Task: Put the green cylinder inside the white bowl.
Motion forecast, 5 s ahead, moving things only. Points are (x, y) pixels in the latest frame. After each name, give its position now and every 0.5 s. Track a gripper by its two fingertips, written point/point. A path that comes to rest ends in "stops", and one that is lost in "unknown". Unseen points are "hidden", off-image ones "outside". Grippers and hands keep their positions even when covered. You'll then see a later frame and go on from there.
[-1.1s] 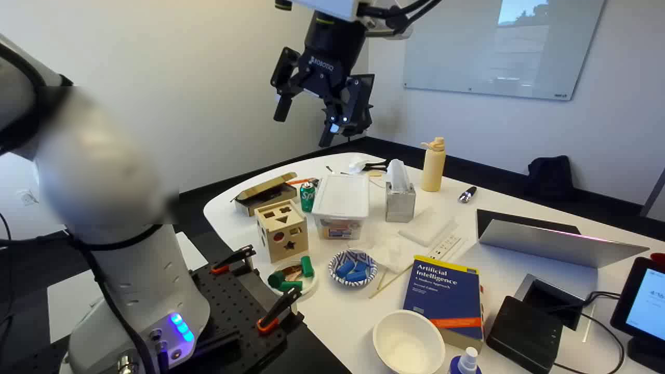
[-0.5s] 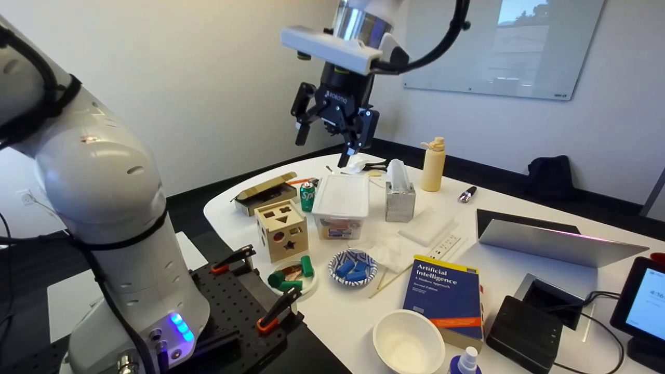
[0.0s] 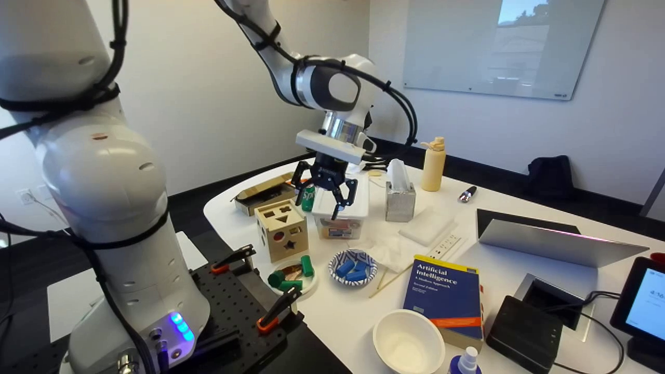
green cylinder: (306, 266) (306, 266) (306, 266) (306, 267) (306, 268) (317, 264) (340, 256) (363, 251) (390, 288) (400, 319) (407, 336)
gripper: (333, 219)/(300, 206) (318, 262)/(288, 254) (323, 275)/(296, 269) (321, 268)/(296, 263) (313, 270)/(302, 268) (314, 265)/(304, 264) (324, 237)/(314, 236) (370, 250)/(359, 249) (402, 290)/(390, 287) (409, 321)/(396, 316) (420, 325)/(392, 314)

